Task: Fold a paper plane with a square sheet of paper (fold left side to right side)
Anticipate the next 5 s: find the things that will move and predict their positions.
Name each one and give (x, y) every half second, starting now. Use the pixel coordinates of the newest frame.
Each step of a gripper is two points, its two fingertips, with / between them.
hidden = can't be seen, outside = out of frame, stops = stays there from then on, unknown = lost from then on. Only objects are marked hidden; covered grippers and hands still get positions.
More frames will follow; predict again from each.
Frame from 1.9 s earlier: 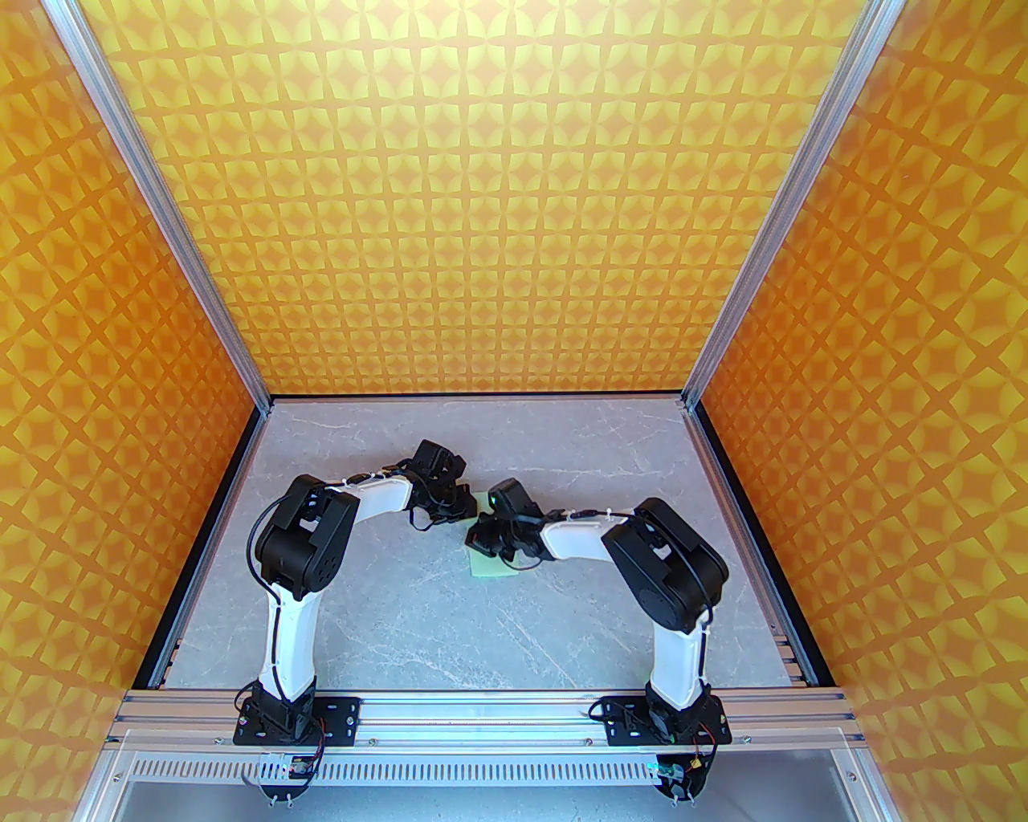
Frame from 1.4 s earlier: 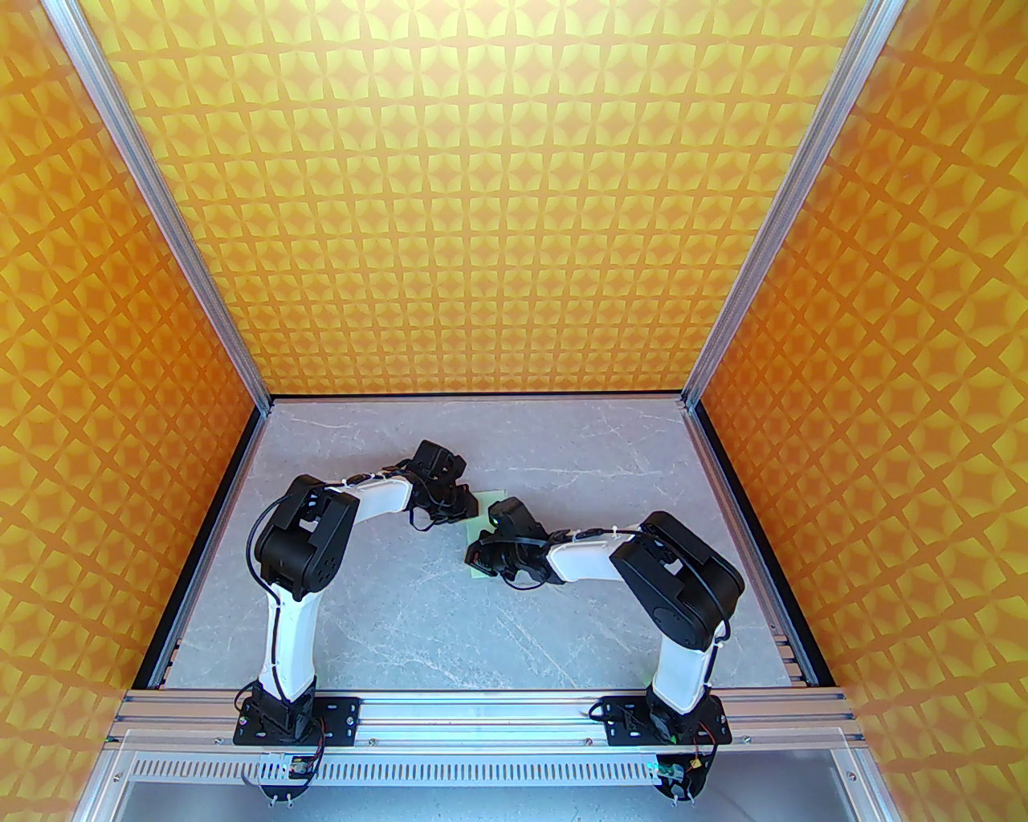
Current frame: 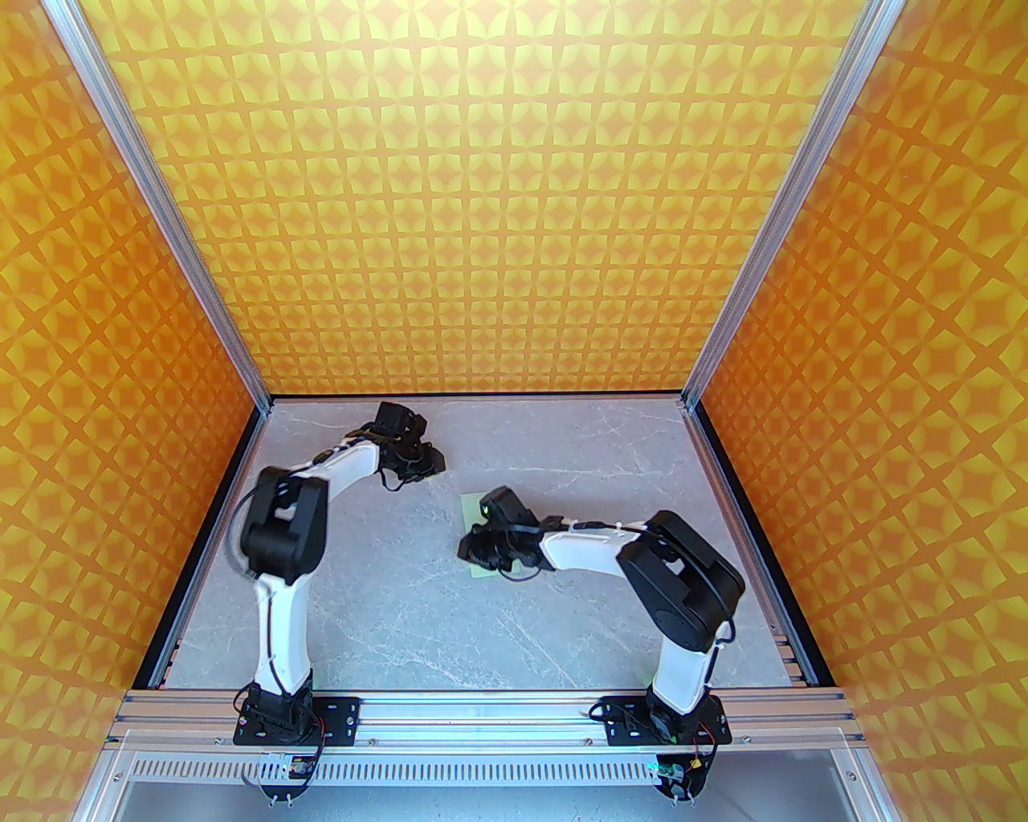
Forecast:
left gripper: (442, 472)/(443, 467) (471, 512)/(472, 507) (477, 528)/(477, 523) (473, 518)/(474, 514) stops
right gripper: (461, 559)/(458, 554) (498, 538)/(493, 530) (514, 562)/(506, 554) (511, 565)/(502, 557) (506, 565)/(496, 557) (509, 567)/(499, 558) (507, 564)/(496, 556) (503, 557)/(492, 549) (504, 555)/(492, 547) (506, 558)/(494, 549) (509, 562)/(496, 552)

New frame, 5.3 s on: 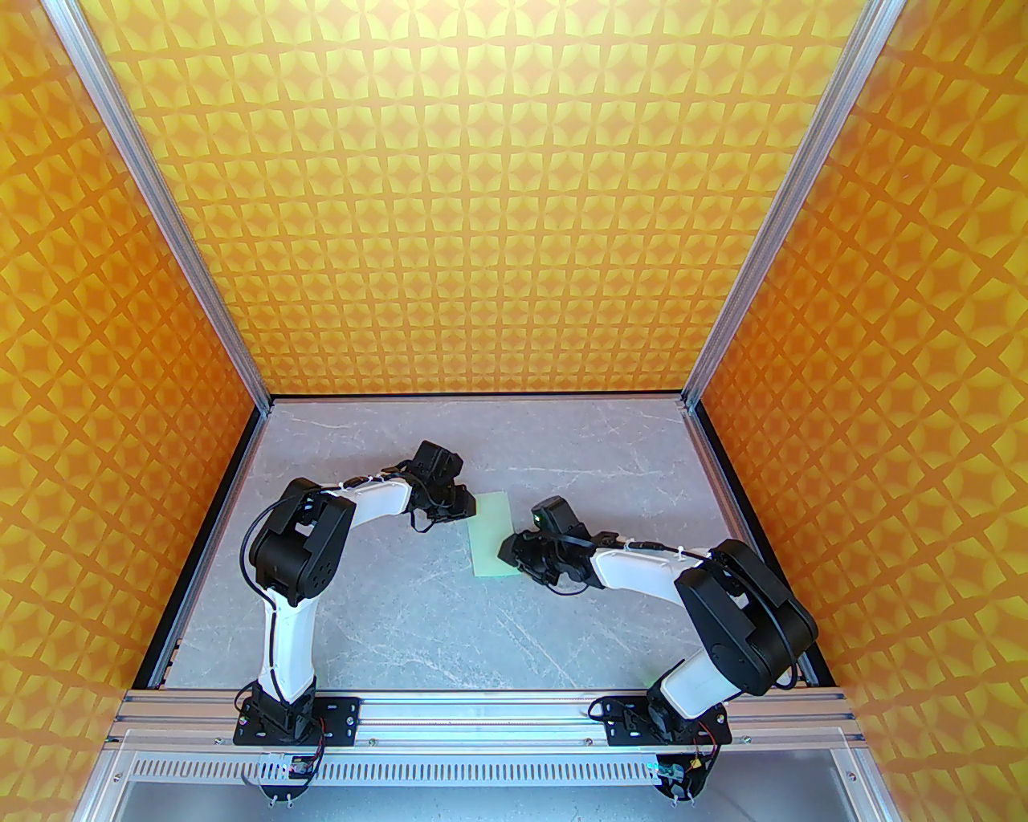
left gripper: (474, 515)/(475, 512) (474, 515)/(475, 512) (474, 515)/(475, 512) (472, 514)/(474, 511) (466, 514)/(469, 507) (466, 538)/(469, 531) stops
right gripper: (512, 567)/(498, 556) (507, 558)/(496, 548) (496, 542)/(488, 534) (488, 540)/(480, 532) (486, 541)/(478, 534) (490, 544)/(483, 538) (490, 544)/(483, 538) (490, 544)/(483, 538) (490, 544)/(483, 538) (490, 545)/(483, 538) (485, 554)/(478, 548)

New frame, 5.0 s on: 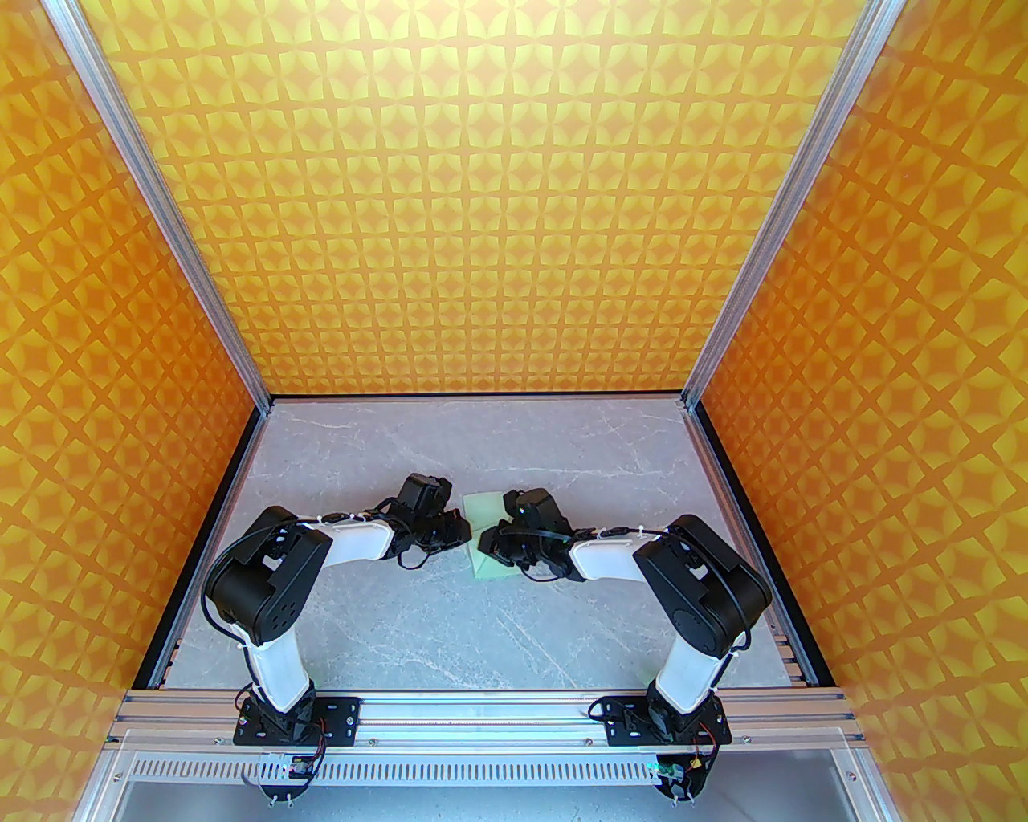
right gripper: (485, 554)/(479, 547) (482, 563)/(475, 557) (480, 567)/(474, 560) (479, 570)/(472, 563) (480, 571)/(473, 564) (480, 572)/(474, 565) (481, 572)/(474, 565) (482, 572)/(475, 565) (482, 575)/(476, 569) (482, 569)/(478, 563) (485, 551)/(481, 545)

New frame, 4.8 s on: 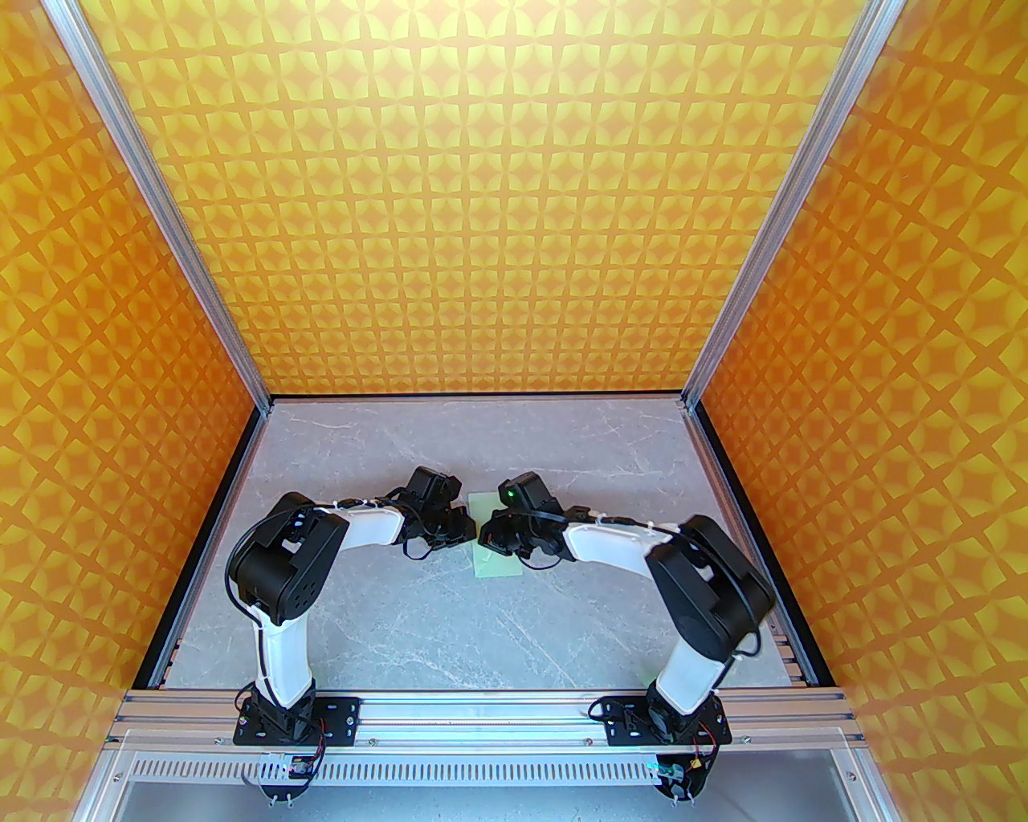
left gripper: (474, 539)/(475, 535) (474, 539)/(477, 535) (475, 539)/(477, 535) (476, 539)/(478, 534) (480, 540)/(483, 535) (483, 550)/(486, 545) (483, 560)/(485, 555) (490, 559)/(492, 555) stops
right gripper: (483, 547)/(479, 541) (489, 554)/(485, 549) (493, 547)/(488, 542) (498, 546)/(493, 539) (498, 546)/(493, 539) (498, 546)/(493, 539) (498, 544)/(493, 539) (507, 539)/(502, 534) (526, 522)/(521, 516) (536, 515)/(531, 509) (514, 528)/(509, 523)

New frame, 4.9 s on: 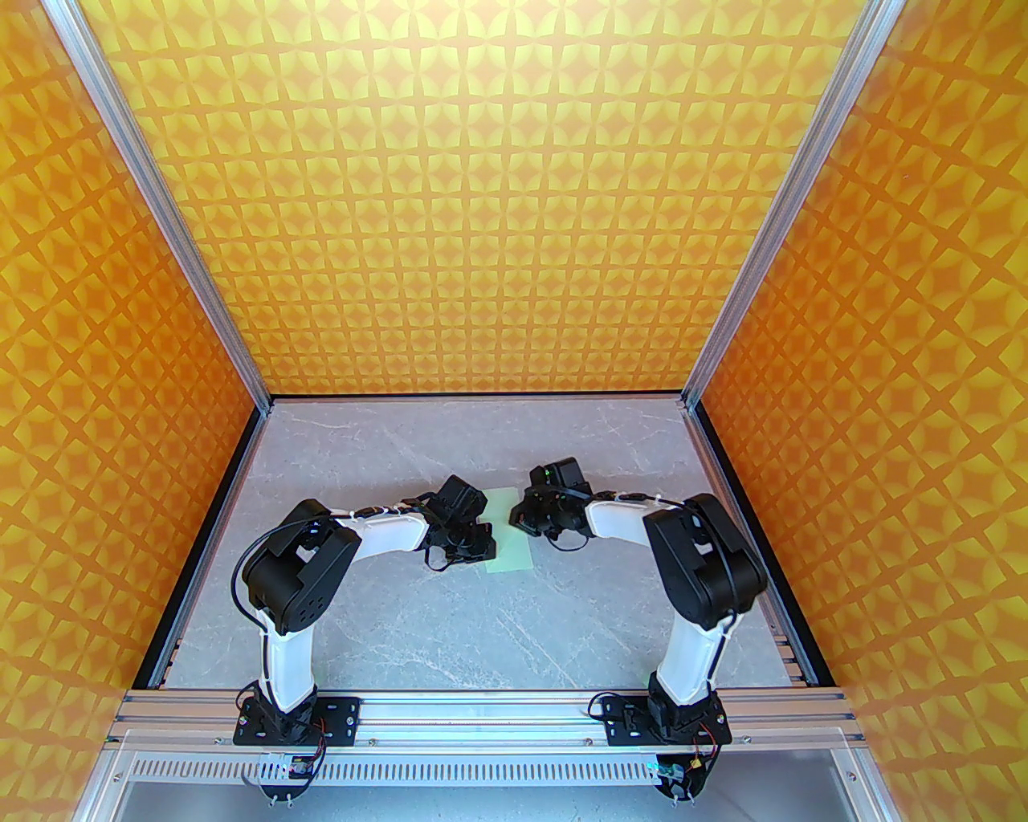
light green paper: (503, 531) (503, 531) (503, 531) (503, 531) (503, 531) (505, 531) (505, 531) (506, 531) (506, 530) (485, 530) (449, 530)
left gripper: (493, 559)/(495, 554) (493, 560)/(495, 556) (504, 547)/(506, 543) (495, 567)/(497, 561) (488, 571)/(489, 564) (484, 537)/(487, 530) (477, 527)/(490, 515) (475, 524)/(493, 511) (483, 534)/(498, 524) (470, 533)/(482, 527) (442, 525)/(452, 522)
right gripper: (514, 527)/(509, 522) (512, 533)/(508, 528) (512, 533)/(508, 528) (512, 532)/(508, 527) (514, 530)/(509, 525) (518, 527)/(513, 523) (513, 532)/(509, 527) (511, 535)/(506, 530) (511, 535)/(506, 530) (521, 525)/(516, 520) (539, 510)/(532, 503)

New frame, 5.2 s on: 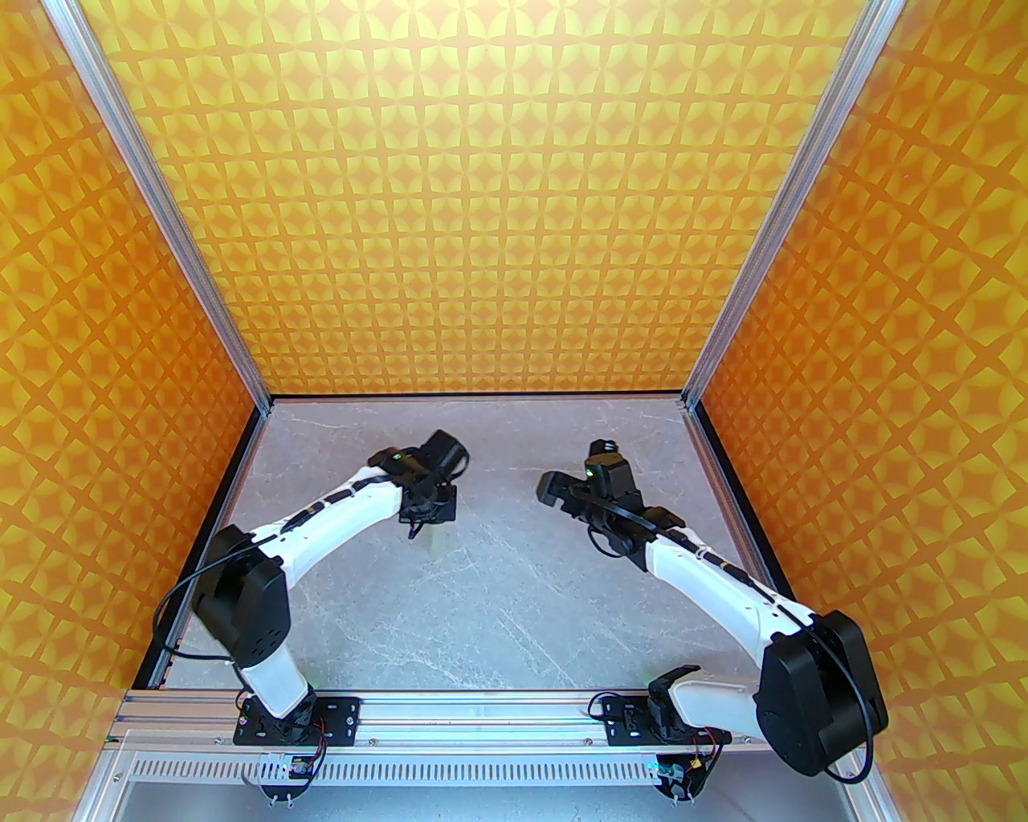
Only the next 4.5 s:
light green paper: (435, 530) (448, 549) (455, 545) (458, 543) stops
left gripper: (431, 522)/(440, 520) (453, 538)/(461, 543) (458, 531)/(470, 528) (442, 542)/(456, 531) (437, 551)/(451, 539) (449, 553)/(461, 542) (460, 555)/(472, 545) (465, 562)/(476, 552) (469, 574)/(480, 565) (471, 573)/(480, 565)
right gripper: (546, 504)/(538, 496) (569, 512)/(561, 504) (537, 537)/(530, 529) (492, 547)/(486, 539) (473, 544)/(469, 538) stops

